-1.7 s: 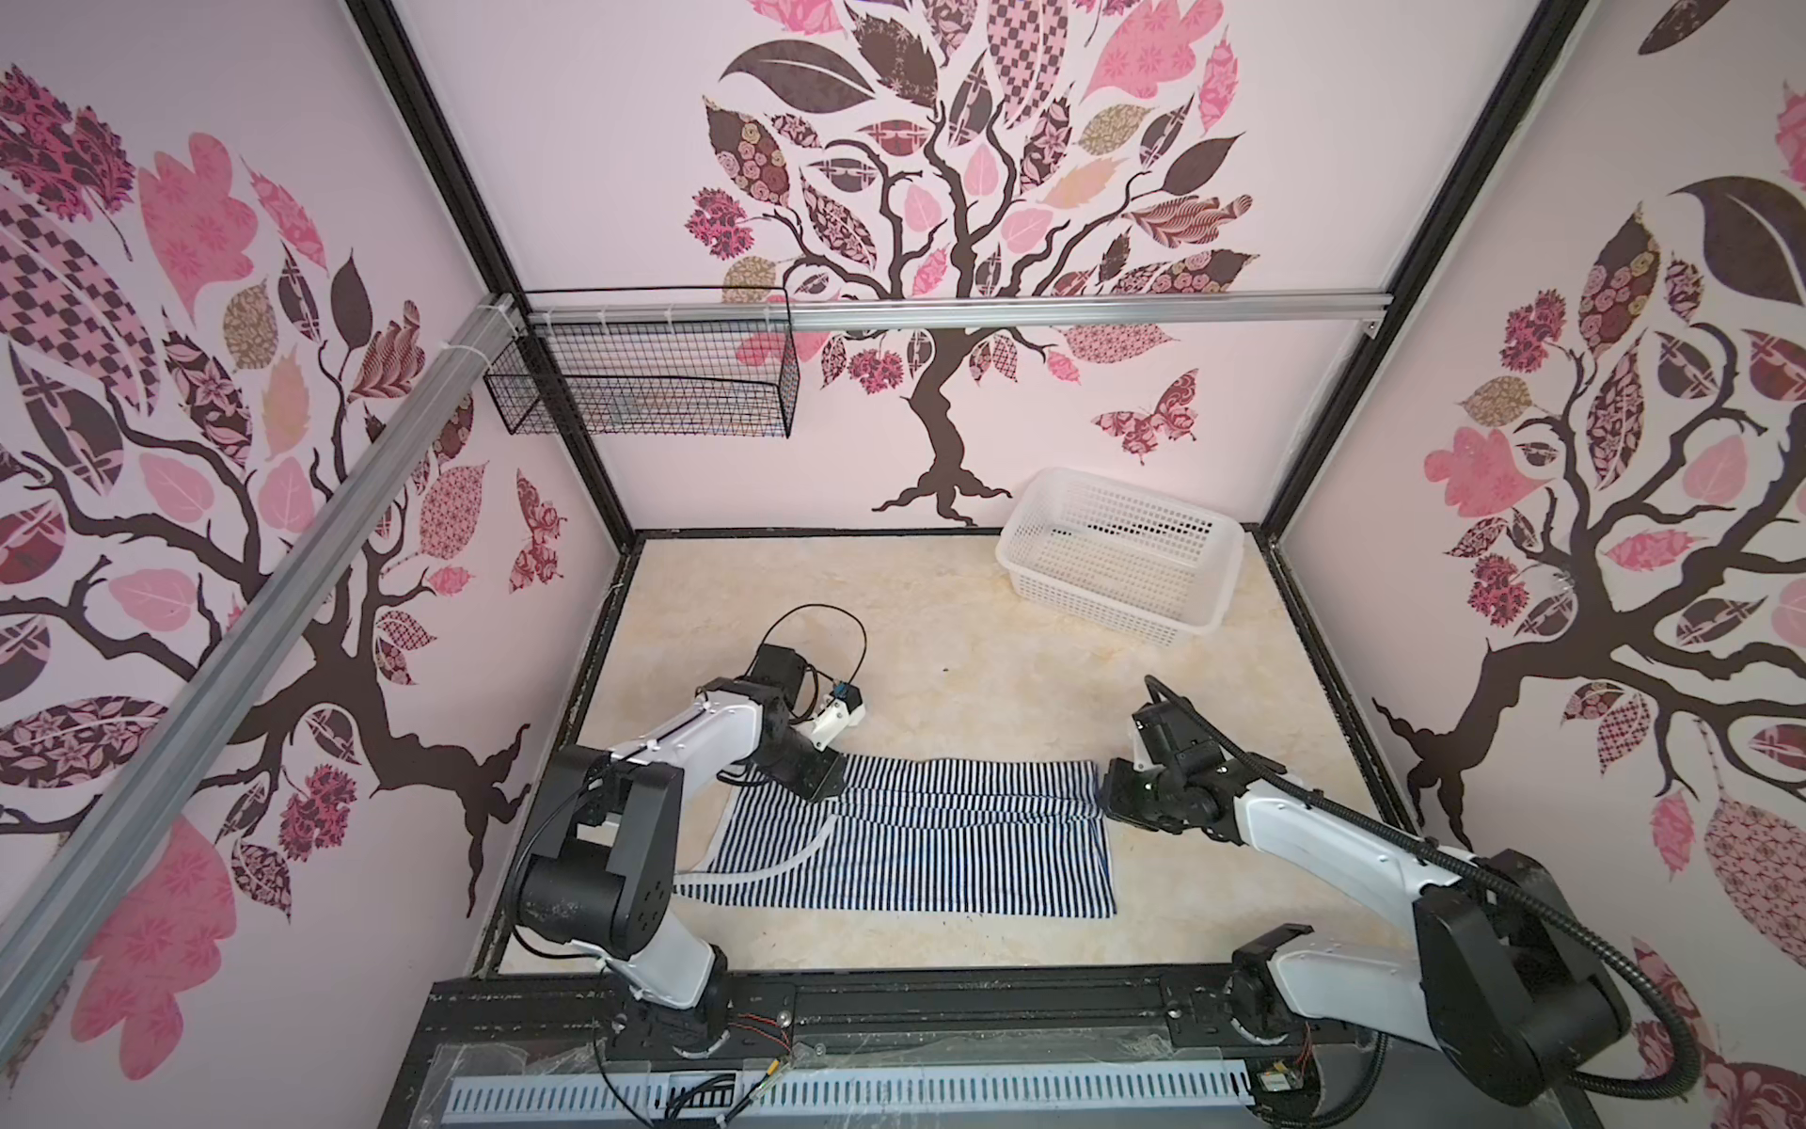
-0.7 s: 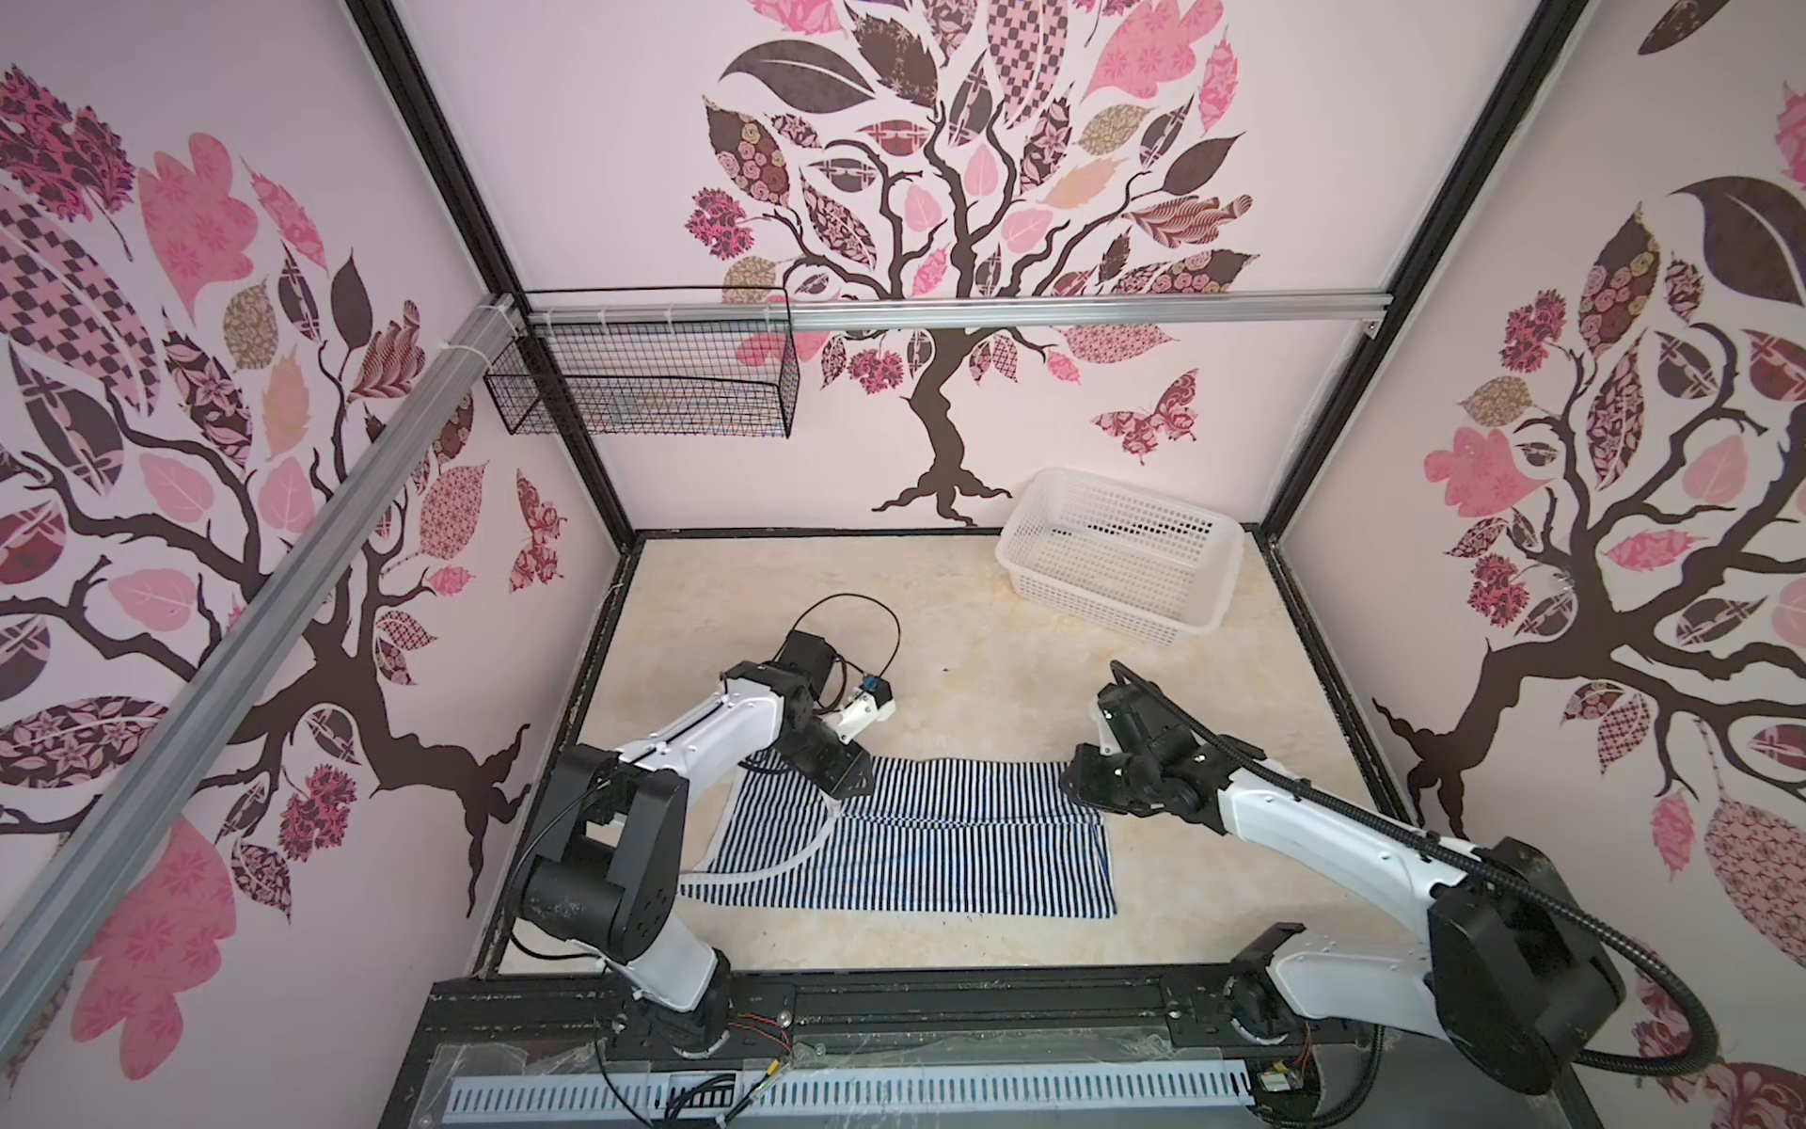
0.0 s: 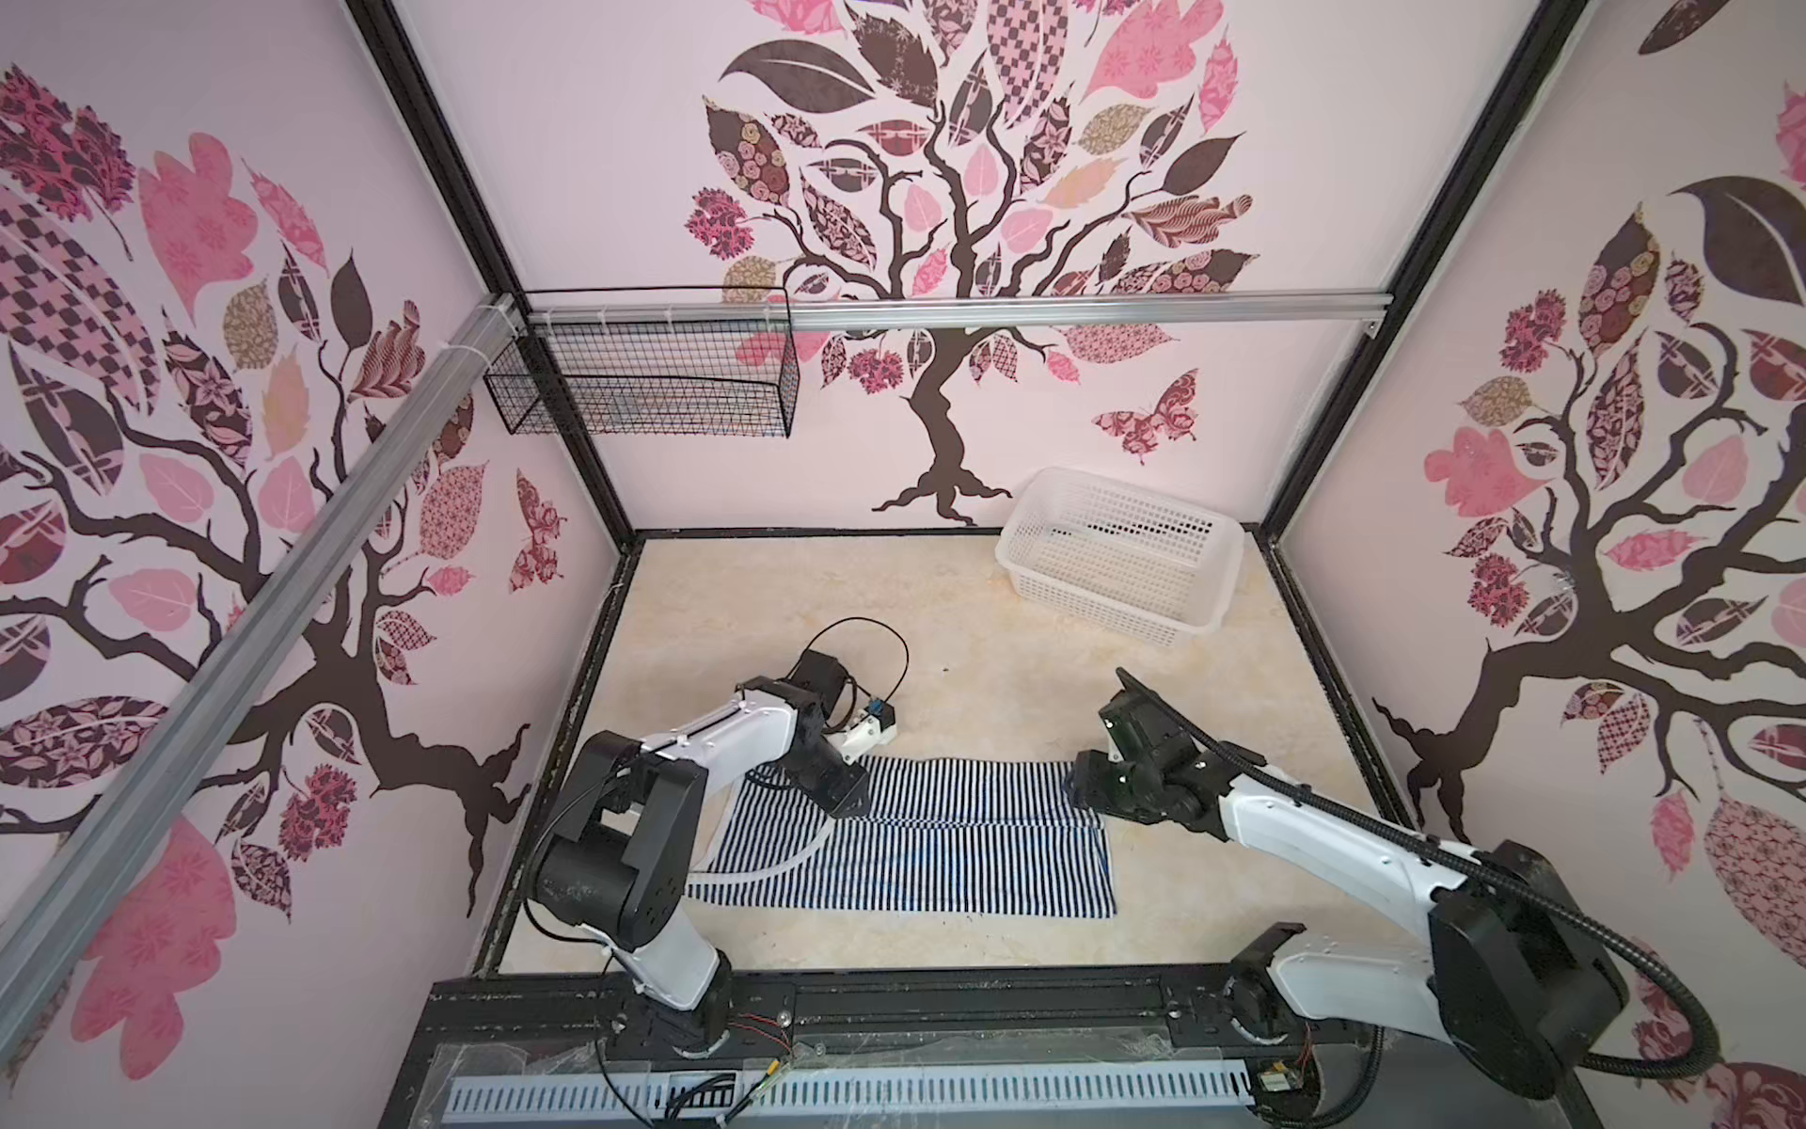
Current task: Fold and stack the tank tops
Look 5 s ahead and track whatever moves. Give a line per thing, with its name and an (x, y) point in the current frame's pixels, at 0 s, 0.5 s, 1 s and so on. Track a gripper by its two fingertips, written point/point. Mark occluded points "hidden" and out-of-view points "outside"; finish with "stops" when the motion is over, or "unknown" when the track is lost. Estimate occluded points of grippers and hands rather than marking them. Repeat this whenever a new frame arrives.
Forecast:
robot's left gripper: (851, 801)/(864, 812) (850, 800)/(863, 811) (849, 800)/(862, 811) (848, 799)/(861, 810) (847, 799)/(861, 809) (847, 796)/(861, 807) (802, 738)/(820, 746) (721, 698)/(750, 703) stops
robot's right gripper: (1064, 785)/(1098, 793) (1072, 774)/(1096, 780) (1077, 765)/(1084, 767) (1081, 760)/(1083, 761) (1067, 754)/(1096, 761) (1077, 815)/(1085, 817) (1080, 816)/(1091, 820) (1055, 806)/(1068, 809) (1050, 825)/(1062, 828) stops

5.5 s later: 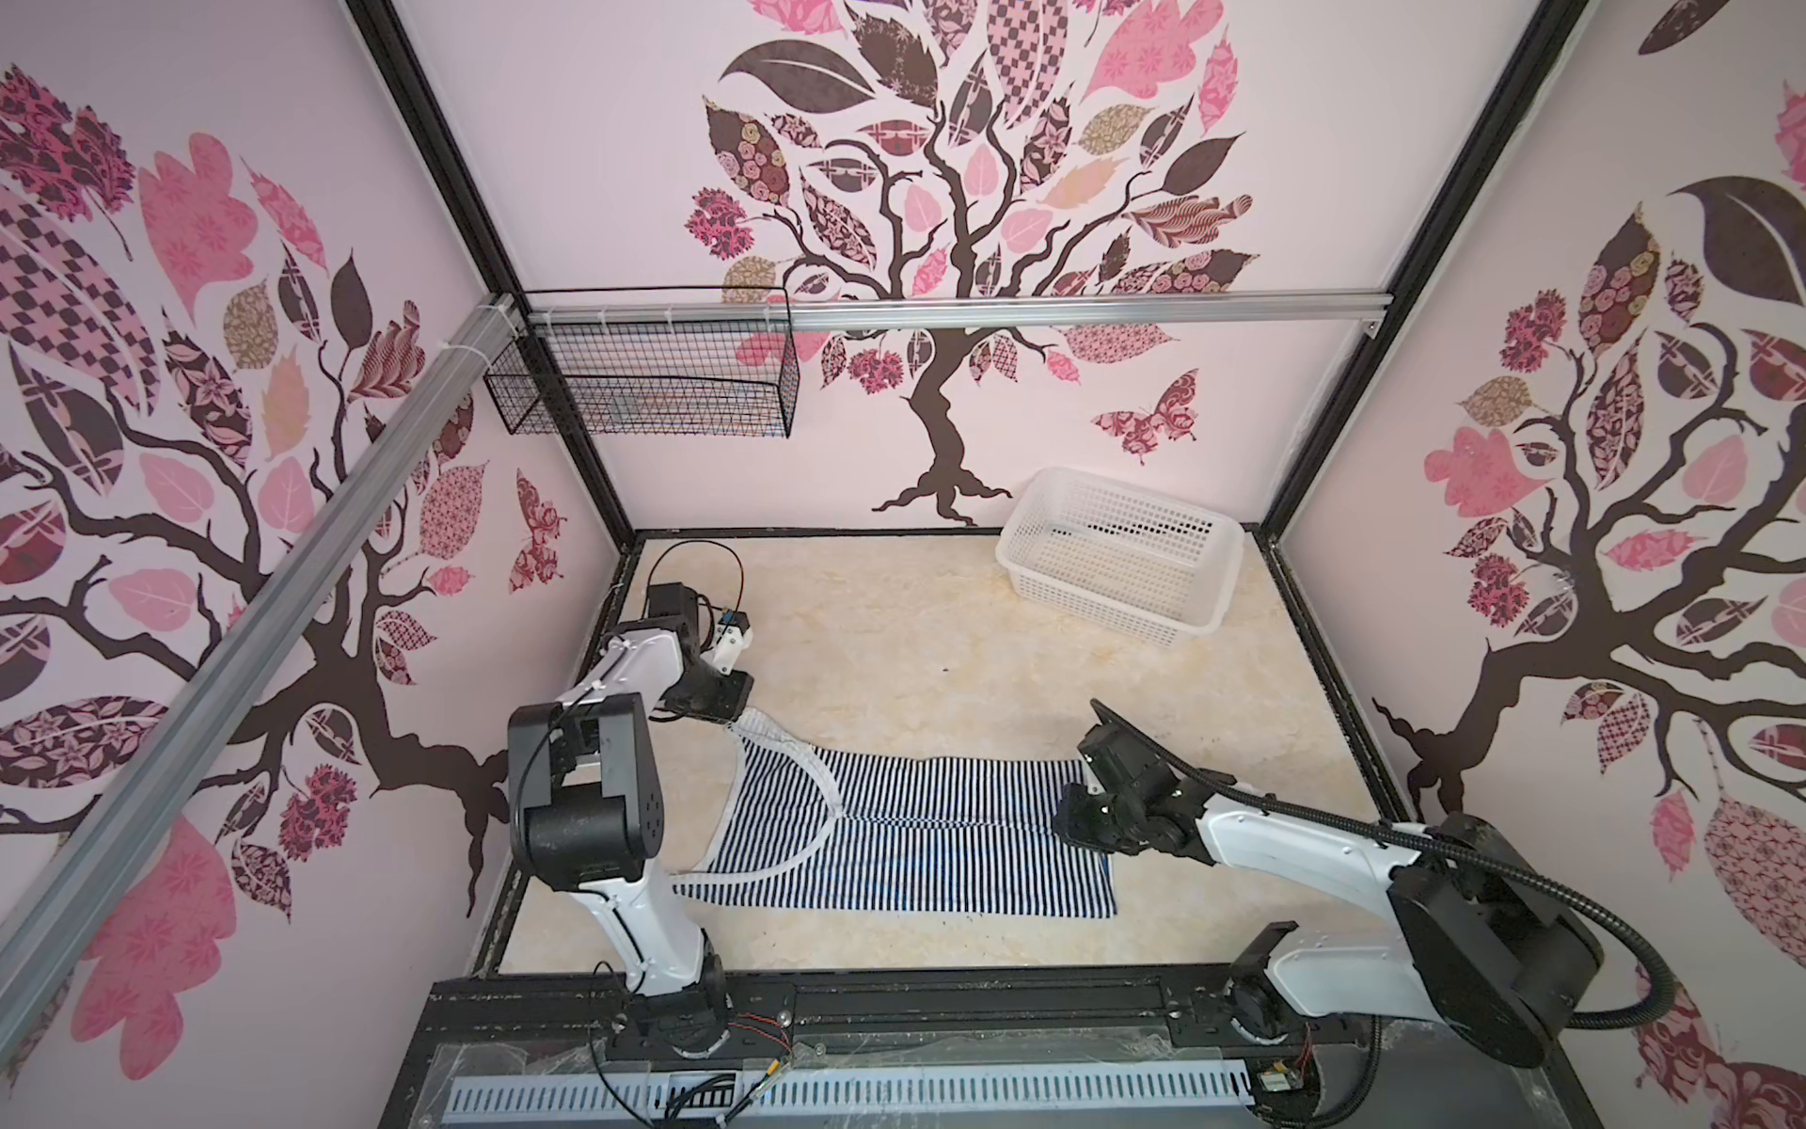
robot's left gripper: (735, 710)/(738, 710) (723, 712)/(725, 713) (703, 723)/(706, 723) (702, 735)/(704, 735) (700, 744)/(703, 744) (698, 761)/(704, 762) (683, 759)/(710, 766) (715, 747)/(747, 758) (777, 743)/(804, 755) (789, 759)/(813, 776) (774, 743)/(802, 760)

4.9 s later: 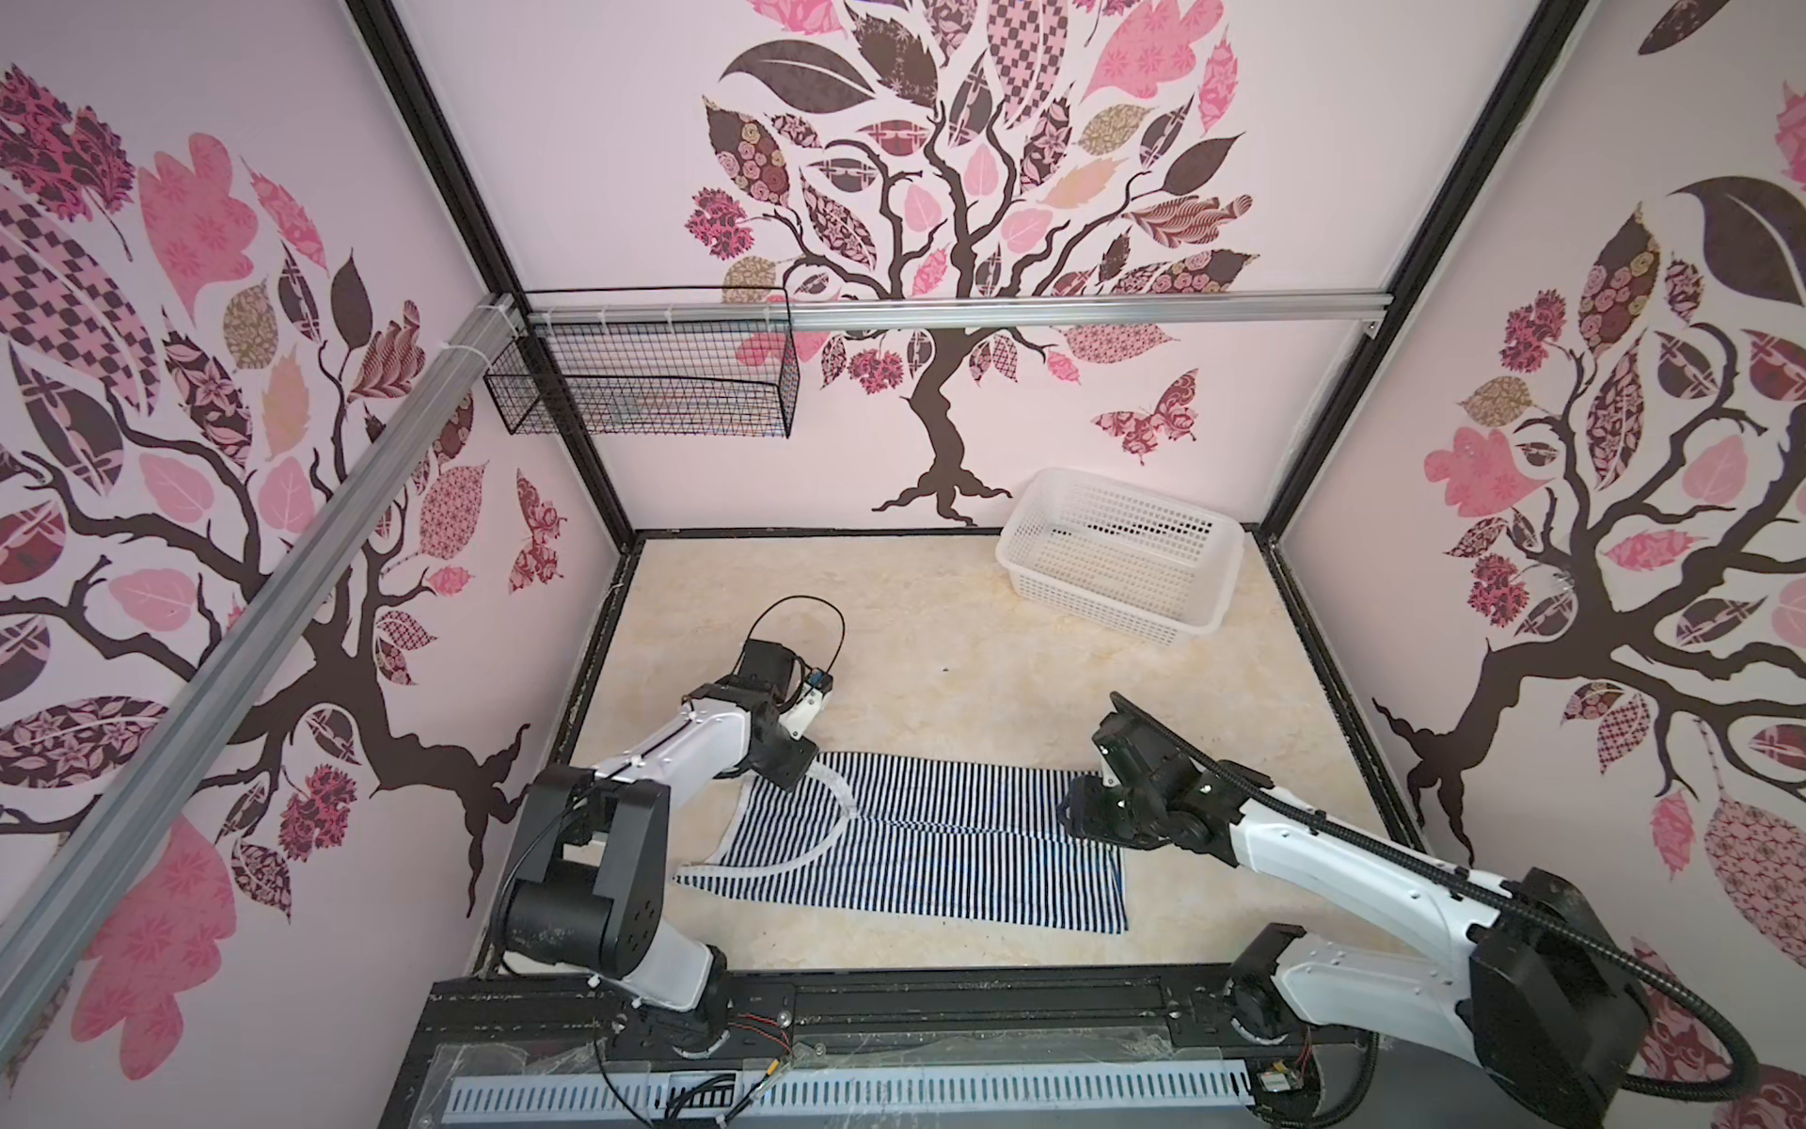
navy and white striped tank top: (917, 838) (917, 838) (917, 838) (917, 838) (919, 835) (923, 818) (926, 773) (908, 778) stops
robot's left gripper: (776, 753)/(803, 770) (767, 728)/(797, 746) (760, 741)/(789, 756) (788, 746)/(815, 763) (798, 764)/(824, 780) (812, 725)/(838, 738) (856, 643)/(880, 655) (855, 625)/(879, 638) (815, 617)/(844, 632) (804, 707)/(831, 722) (804, 717)/(829, 731)
robot's right gripper: (1057, 815)/(1087, 822) (1049, 800)/(1080, 806) (1042, 804)/(1074, 809) (1040, 803)/(1071, 807) (1045, 803)/(1076, 807) (1056, 823)/(1085, 829) (1039, 833)/(1067, 841) (971, 865)/(1002, 867) (959, 834)/(994, 834) (1003, 808)/(1027, 808) (1010, 832)/(1026, 831)

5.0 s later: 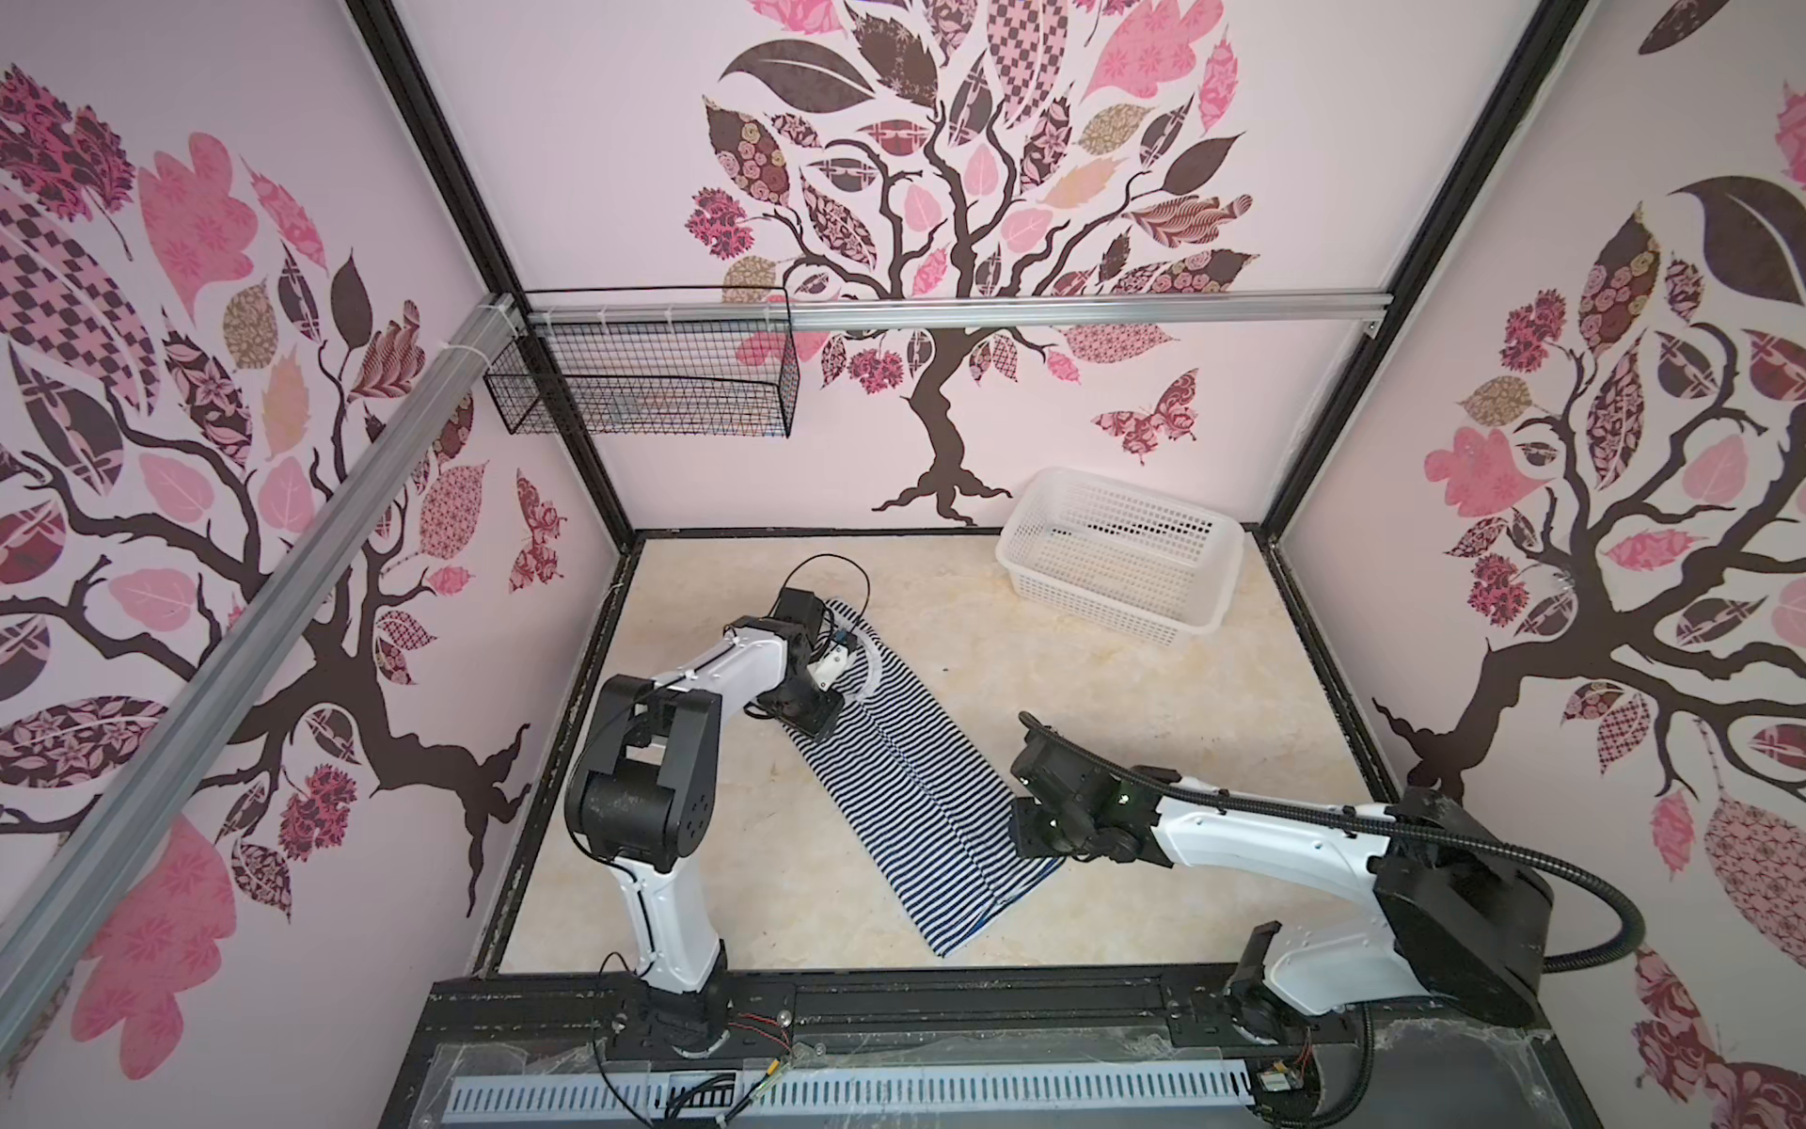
navy and white striped tank top: (903, 779) (900, 767) (893, 751) stops
robot's left gripper: (803, 717)/(829, 732) (808, 707)/(831, 720) (825, 657)/(845, 668) (824, 646)/(844, 658) (786, 662)/(814, 678) (753, 782)/(781, 809) (763, 828)/(782, 862) (786, 870)/(791, 912) (806, 876)/(807, 913) stops
robot's right gripper: (1009, 832)/(1026, 832) (1010, 847)/(1025, 846) (958, 869)/(974, 868) (919, 895)/(938, 893) (915, 859)/(951, 853) (974, 852)/(1016, 854) (952, 867)/(988, 873) (948, 878)/(983, 884) stops

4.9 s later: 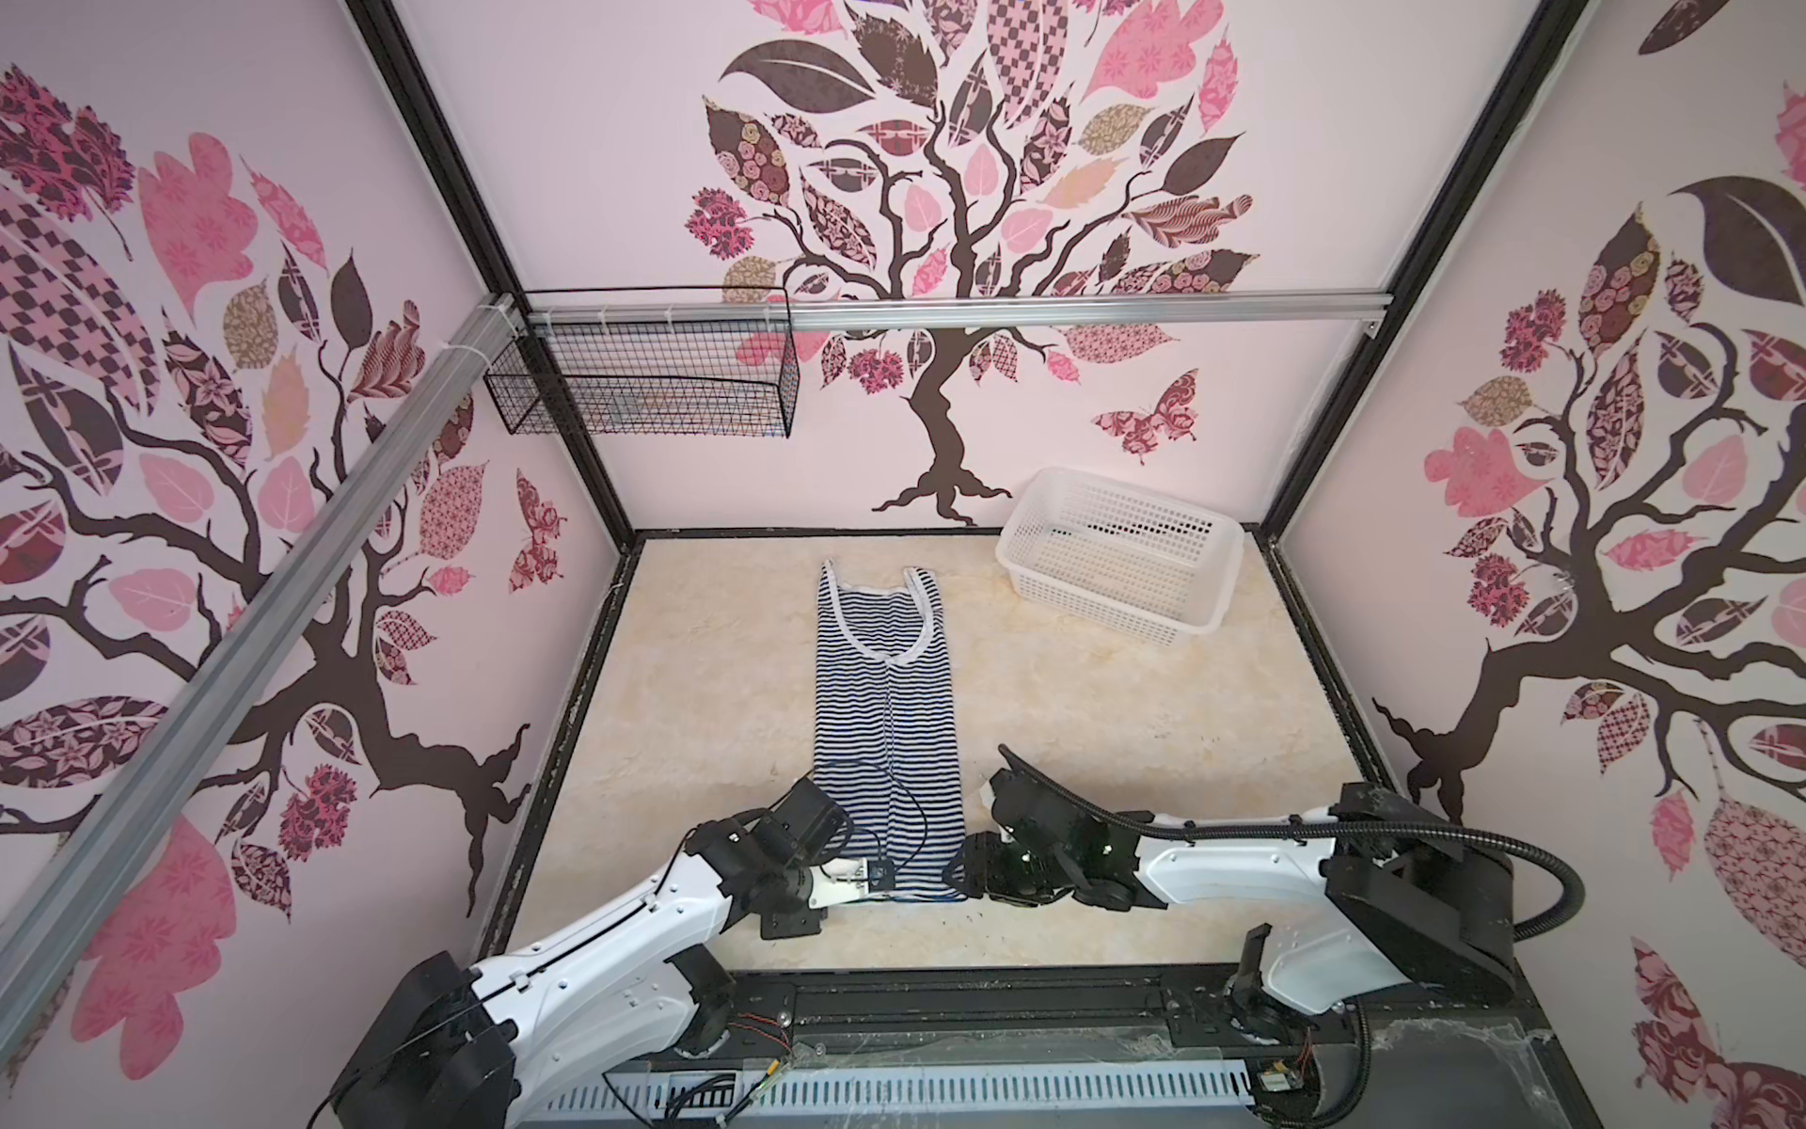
robot's left gripper: (815, 884)/(815, 907) (815, 890)/(815, 903) (817, 893)/(817, 896) (817, 893)/(817, 896) (820, 889)/(820, 892) (811, 896)/(811, 899) (814, 884)/(814, 888) (823, 840)/(824, 844) (829, 797)/(829, 800) (829, 739)/(830, 741) (829, 714)/(830, 716)
robot's right gripper: (943, 879)/(974, 886) (931, 884)/(962, 889) (937, 892)/(958, 895) (957, 900)/(960, 901) (963, 898)/(964, 898) (973, 901)/(975, 901) (973, 873)/(975, 873) (988, 831)/(989, 831) (987, 790)/(988, 790) (972, 724)/(973, 724) (963, 707)/(964, 707)

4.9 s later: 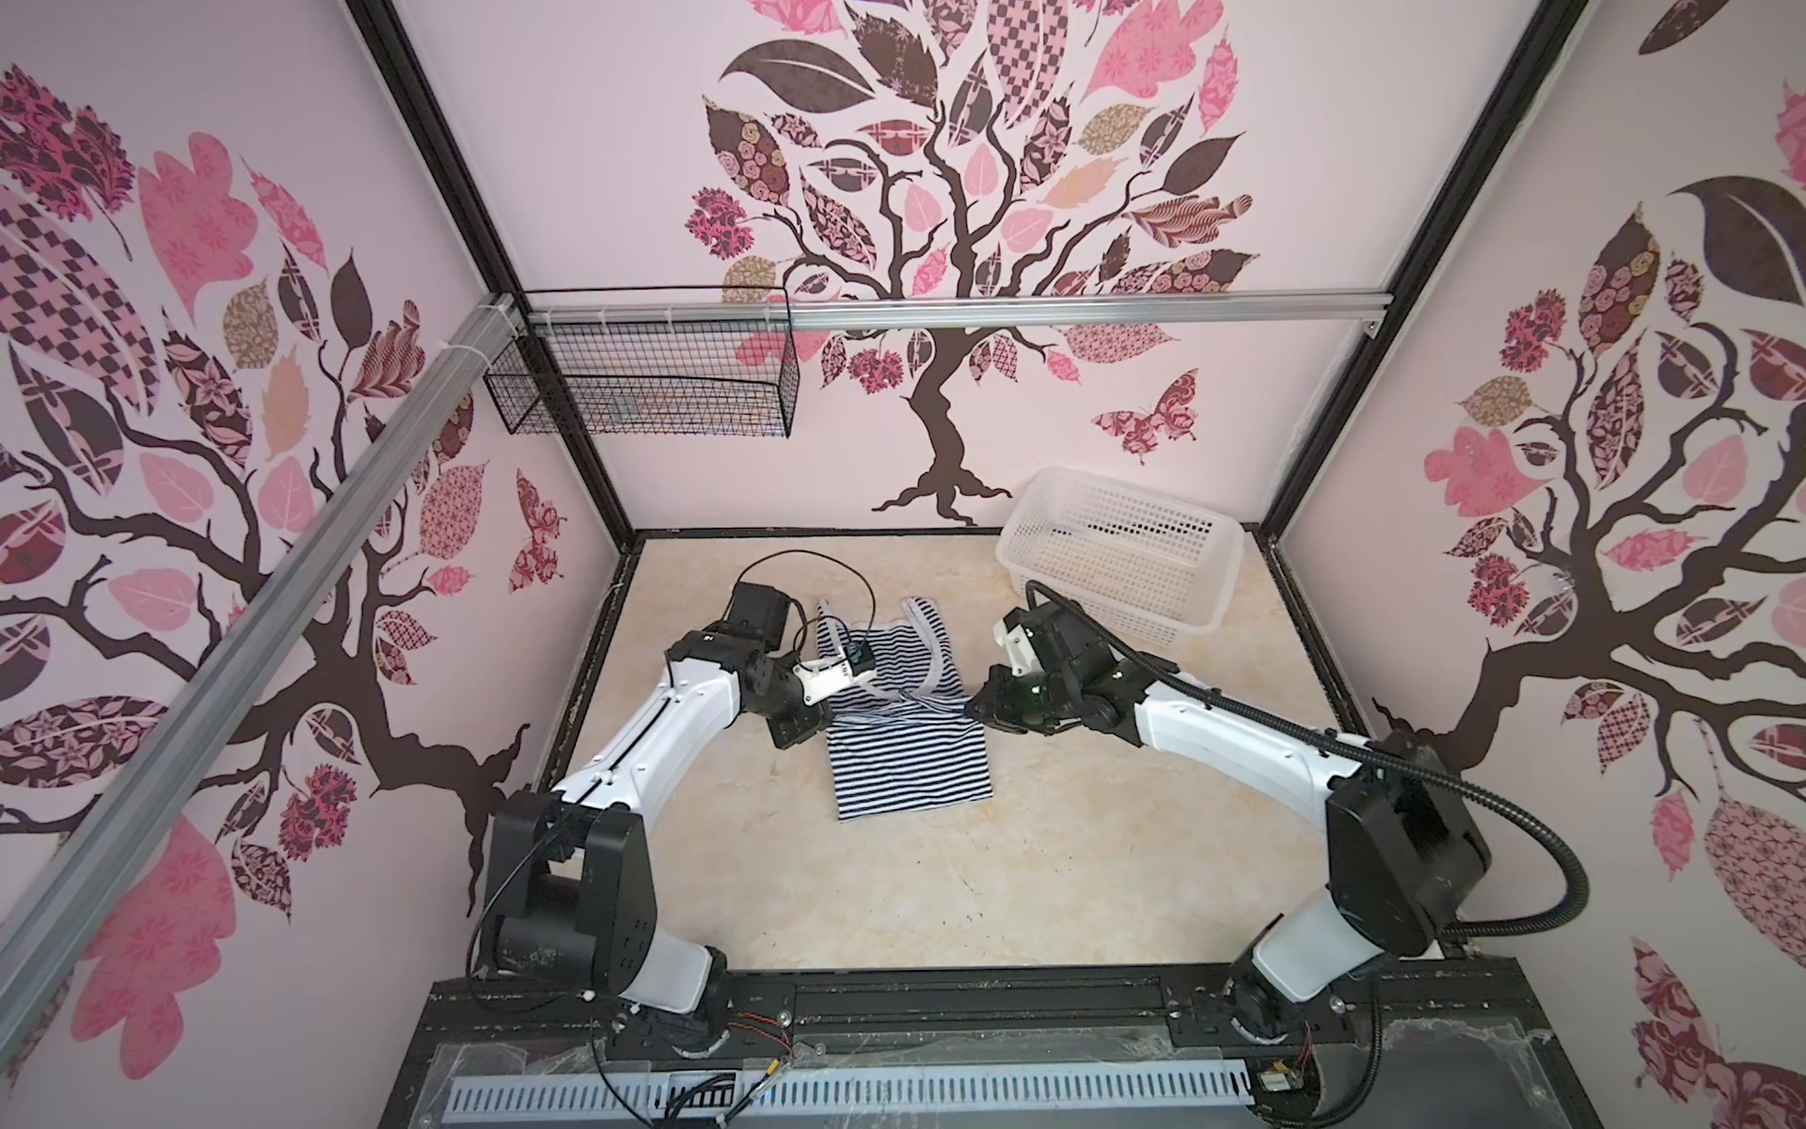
navy and white striped tank top: (900, 720) (900, 718) (900, 717) (900, 717) (900, 717) (900, 717) (900, 717) (900, 717) (901, 721) (905, 745) (895, 779)
robot's left gripper: (827, 715)/(828, 717) (831, 708)/(832, 710) (828, 711)/(829, 713) (817, 694)/(830, 713) (806, 701)/(837, 745) (815, 770)/(844, 818) (832, 781)/(849, 807) (831, 792)/(851, 822) (843, 808)/(844, 810) (835, 837)/(836, 838) (814, 870)/(819, 884)
robot's right gripper: (966, 710)/(967, 711) (957, 697)/(958, 698) (953, 689)/(954, 690) (942, 686)/(963, 696) (971, 730)/(996, 740) (973, 767)/(996, 773) (971, 767)/(986, 772) (964, 770)/(974, 773) (976, 788)/(977, 788) (980, 817)/(981, 817) (968, 857)/(985, 861)

